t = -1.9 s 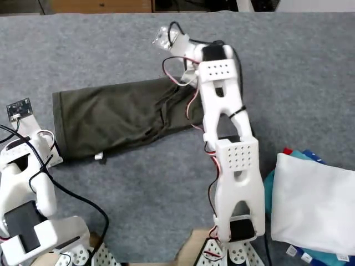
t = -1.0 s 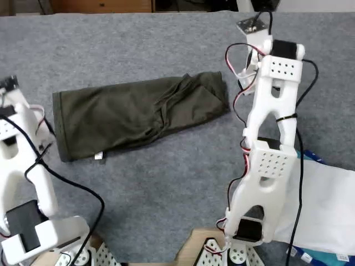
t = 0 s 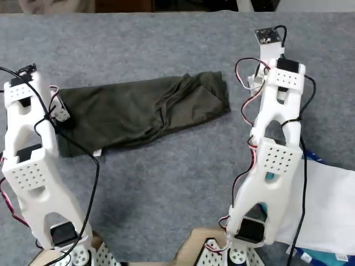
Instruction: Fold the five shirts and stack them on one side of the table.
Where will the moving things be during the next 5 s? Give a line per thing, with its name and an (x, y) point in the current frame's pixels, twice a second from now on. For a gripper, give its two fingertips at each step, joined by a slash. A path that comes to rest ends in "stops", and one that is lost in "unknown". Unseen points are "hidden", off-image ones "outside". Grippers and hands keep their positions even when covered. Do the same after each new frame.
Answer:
dark olive green shirt: (138, 113) (113, 119) (97, 123) (113, 118) (128, 113) (141, 110) stops
left gripper: (67, 120)/(69, 118) (38, 124)/(40, 122) (25, 125)/(27, 123) (78, 114)/(79, 112) (130, 103)/(132, 102) (172, 95)/(174, 94) (171, 99)/(173, 97) (169, 102)/(172, 100) (167, 103)/(170, 101) (164, 100)/(167, 99) (161, 98)/(164, 96)

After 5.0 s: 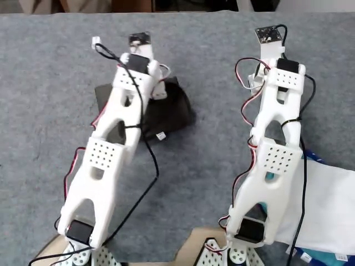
dark olive green shirt: (143, 111) (143, 110) (143, 110) (144, 110) (144, 110) (144, 109) (145, 108) (145, 107) (145, 107) (146, 107) (150, 105)
left gripper: (161, 98)/(164, 96) (182, 114)/(185, 112) (192, 119)/(195, 118) (177, 110)/(182, 108) (151, 86)/(156, 84) (171, 82)/(173, 80) (137, 79)/(141, 75) (104, 84)/(110, 79) (101, 94)/(105, 91) (104, 92)/(106, 90) (108, 88)/(111, 86)
right gripper: (257, 95)/(250, 88) (257, 95)/(250, 88) (259, 94)/(254, 89) (261, 93)/(256, 89) (261, 93)/(256, 89) (261, 93)/(256, 89) (261, 93)/(256, 89) (248, 89)/(243, 85) (202, 84)/(196, 80) (163, 83)/(159, 81) (172, 82)/(168, 80)

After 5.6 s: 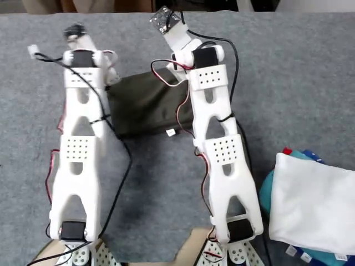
dark olive green shirt: (154, 103) (154, 103) (154, 103) (153, 103) (153, 103) (153, 103) (151, 104) (148, 106) stops
left gripper: (114, 84)/(116, 82) (118, 91)/(120, 89) (120, 95)/(123, 93) (117, 90)/(119, 88) (114, 86)/(117, 83) (120, 108)/(126, 105) (122, 137)/(126, 135) (110, 130)/(116, 125) (106, 108)/(113, 101) (108, 99)/(112, 94) (108, 96)/(110, 93)
right gripper: (183, 81)/(179, 79) (186, 92)/(182, 89) (192, 105)/(189, 103) (194, 92)/(189, 89) (192, 79)/(187, 76) (185, 84)/(181, 82) (185, 85)/(181, 83) (185, 85)/(181, 83) (185, 85)/(181, 83) (185, 85)/(181, 83) (188, 81)/(183, 78)

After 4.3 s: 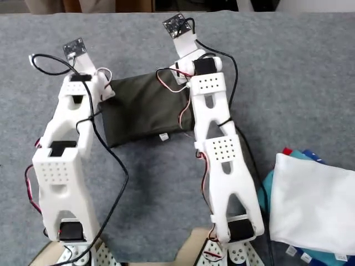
right gripper: (185, 85)/(181, 83) (185, 85)/(181, 83) (192, 75)/(186, 71) (216, 81)/(209, 71) (200, 93)/(191, 83) (185, 105)/(174, 95) (169, 117)/(156, 106) (165, 116)/(154, 106) (160, 110)/(154, 104) (162, 105)/(158, 102) (165, 102)/(161, 99)

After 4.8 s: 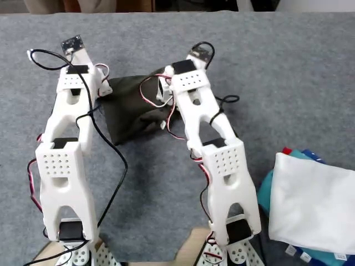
dark olive green shirt: (148, 102) (148, 102) (148, 102) (149, 102) (162, 100) (192, 93) (263, 129) (308, 175) (318, 190) (318, 195) (318, 199)
left gripper: (107, 95)/(110, 93) (105, 94)/(112, 88) (110, 91)/(117, 84) (113, 87)/(116, 83) (128, 81)/(131, 78) (157, 72)/(160, 69) (225, 104)/(229, 102) (271, 148)/(275, 147) (284, 162)/(287, 161) (275, 165)/(292, 153) (256, 139)/(269, 129)
right gripper: (165, 101)/(161, 99) (165, 102)/(161, 99) (165, 102)/(161, 99) (165, 101)/(162, 99) (181, 99)/(177, 96) (216, 95)/(213, 92) (283, 154)/(281, 150) (329, 206)/(327, 202) (336, 217)/(334, 213) (336, 217)/(335, 212) (333, 214)/(332, 205)

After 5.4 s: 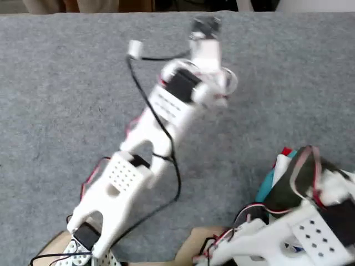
left gripper: (216, 109)/(228, 100) (133, 74)/(144, 66) (86, 89)/(97, 80) (64, 141)/(74, 132) (73, 168)/(82, 158) (83, 195)/(90, 184) (86, 205)/(93, 194) (87, 207)/(94, 197) stops
right gripper: (318, 199)/(322, 186) (261, 168)/(260, 151) (232, 167)/(229, 147) (225, 179)/(222, 160) (223, 187)/(220, 170) (221, 195)/(217, 181) stops

